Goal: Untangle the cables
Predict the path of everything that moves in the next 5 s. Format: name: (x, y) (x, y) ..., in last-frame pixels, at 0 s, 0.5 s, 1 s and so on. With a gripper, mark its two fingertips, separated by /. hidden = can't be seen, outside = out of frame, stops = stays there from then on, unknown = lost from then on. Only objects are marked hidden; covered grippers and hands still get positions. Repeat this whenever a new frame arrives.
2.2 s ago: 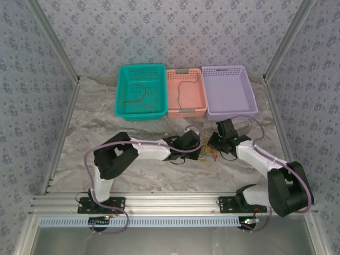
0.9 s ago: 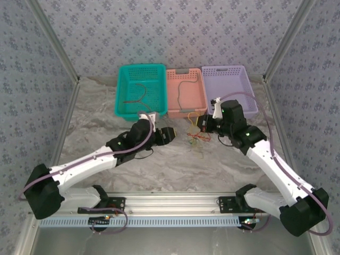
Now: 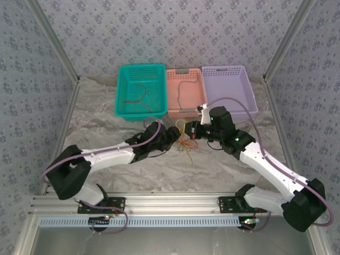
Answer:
yellow cable: (182, 133) (183, 132) (177, 132) (171, 131) (162, 128) (153, 125) (154, 127) (157, 124) (167, 104) (179, 87) (193, 72)
tangle of multicolored cables: (186, 146) (182, 145) (182, 140) (181, 136) (168, 140) (156, 143) (156, 146) (157, 144) (159, 144) (165, 144) (168, 144)
robot's left gripper: (175, 140)/(181, 133) (167, 135)/(167, 135) (137, 135)/(137, 135) (124, 129)/(124, 129) (138, 114)/(138, 114) (142, 93)/(142, 93) (148, 92)/(148, 92) (151, 91)/(151, 91) (134, 120)/(142, 117) (148, 140)/(155, 138) (155, 142)/(164, 141)
robot's right gripper: (183, 127)/(184, 127) (190, 126)/(190, 126) (204, 123)/(204, 123) (209, 127)/(212, 128) (199, 132)/(206, 133) (166, 136)/(175, 133) (148, 118)/(157, 111) (144, 102)/(144, 102) (162, 81)/(163, 81) (174, 62)/(174, 62) (190, 41)/(190, 41)

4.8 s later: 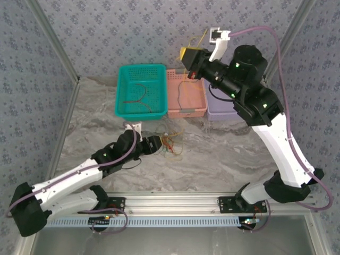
yellow cable: (189, 75) (199, 65) (219, 61) (235, 72) (231, 79) (228, 82) (219, 86) (209, 90) stops
robot's left gripper: (152, 141)/(160, 139) (162, 143)/(173, 143) (172, 141)/(186, 143) (169, 146)/(173, 147) (165, 137)/(168, 138) (183, 121)/(193, 124) (194, 107)/(204, 109) (195, 96)/(206, 98) (193, 90)/(201, 92) (190, 93)/(197, 96) (195, 92)/(202, 94)
robot's right gripper: (183, 50)/(183, 50) (195, 39)/(195, 39) (216, 29)/(217, 29) (239, 32)/(239, 32) (231, 47)/(231, 47) (229, 50)/(229, 50) (215, 58)/(215, 58) (202, 67)/(203, 67) (201, 69)/(202, 69) (204, 69)/(205, 68) (202, 72)/(202, 72)

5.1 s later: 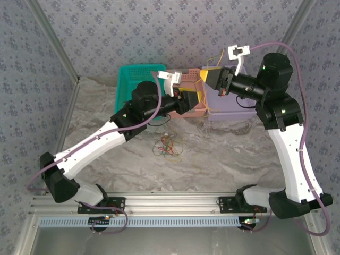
yellow cable: (206, 89) (199, 87) (197, 83) (197, 83) (198, 93) (196, 99) (195, 98) (193, 100) (195, 97) (201, 98) (199, 96)
robot's left gripper: (194, 92)/(200, 93) (185, 58)/(185, 58) (187, 47)/(187, 47) (189, 45)/(189, 45) (198, 65)/(198, 65) (195, 68)/(195, 68) (194, 68)/(194, 68) (196, 72)/(196, 72) (190, 71)/(190, 71) (193, 89)/(193, 89) (183, 81)/(183, 81)
robot's right gripper: (201, 73)/(202, 73) (200, 80)/(200, 80) (193, 94)/(198, 93) (196, 115)/(203, 112) (215, 96)/(219, 96) (213, 91)/(216, 91) (198, 101)/(201, 104) (199, 89)/(200, 92) (211, 88)/(212, 89) (218, 71)/(218, 71) (217, 75)/(217, 75)

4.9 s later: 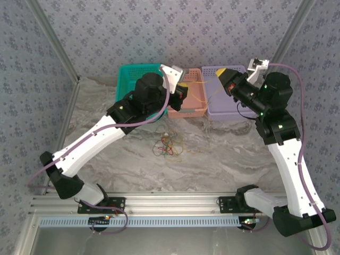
yellow cable: (201, 97) (193, 94) (187, 92) (187, 90) (181, 92) (172, 94) (168, 96) (169, 99) (170, 100) (171, 99) (177, 98)
robot's left gripper: (187, 87)/(187, 87) (182, 68)/(182, 68) (182, 59)/(182, 59) (182, 57)/(182, 57) (178, 56)/(178, 56) (151, 52)/(151, 52) (155, 59)/(155, 59) (158, 61)/(158, 61) (159, 62)/(159, 62) (161, 64)/(161, 64) (143, 98)/(159, 103)
robot's right gripper: (218, 72)/(218, 72) (209, 93)/(209, 94) (206, 112)/(211, 113) (175, 122)/(183, 116) (180, 111)/(181, 111) (206, 105)/(207, 105) (183, 89)/(188, 93) (176, 80)/(178, 87) (173, 81)/(174, 85) (176, 81)/(176, 81) (188, 74)/(188, 75)

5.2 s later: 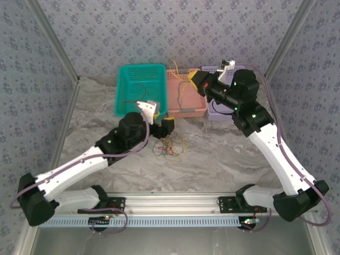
yellow cable: (180, 98) (182, 96) (180, 92) (156, 114) (157, 110) (159, 112) (161, 112) (162, 109) (172, 106) (187, 99) (215, 66)
robot's left gripper: (159, 113)/(173, 118) (177, 101)/(189, 106) (162, 95)/(162, 95) (147, 97)/(147, 97) (152, 93)/(152, 93) (156, 96)/(156, 96) (156, 96)/(156, 96) (142, 97)/(142, 97) (146, 102)/(146, 102) (172, 91)/(172, 91) (212, 27)/(212, 27)
robot's right gripper: (190, 75)/(190, 76) (193, 76)/(193, 77) (214, 78)/(214, 78) (232, 72)/(232, 72) (186, 101)/(191, 106) (172, 110)/(177, 117) (170, 109)/(170, 110) (187, 105)/(187, 106) (197, 106)/(197, 107) (222, 77)/(222, 77) (263, 26)/(263, 26)

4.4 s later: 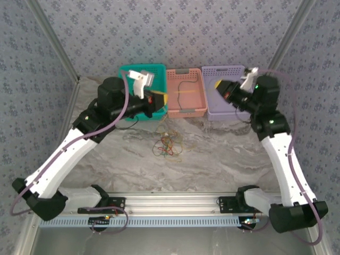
yellow cable: (183, 103) (211, 70) (233, 46) (227, 60) (229, 67) (231, 74) (243, 62) (244, 68) (237, 80) (228, 90) (225, 91)
robot's left gripper: (166, 96)/(166, 96) (209, 31)/(209, 31) (219, 22)/(219, 22) (218, 42)/(218, 42) (226, 69)/(230, 69) (230, 77)/(238, 76) (195, 67)/(206, 67) (168, 81)/(178, 81) (160, 101)/(169, 101) (142, 115)/(153, 115) (137, 134)/(147, 133)
robot's right gripper: (216, 84)/(216, 84) (260, 30)/(260, 30) (271, 14)/(271, 15) (261, 26)/(261, 26) (246, 42)/(247, 42) (252, 48)/(253, 48) (273, 18)/(273, 18) (270, 23)/(271, 23) (243, 46)/(243, 47) (230, 69)/(234, 73) (232, 77)/(238, 81)

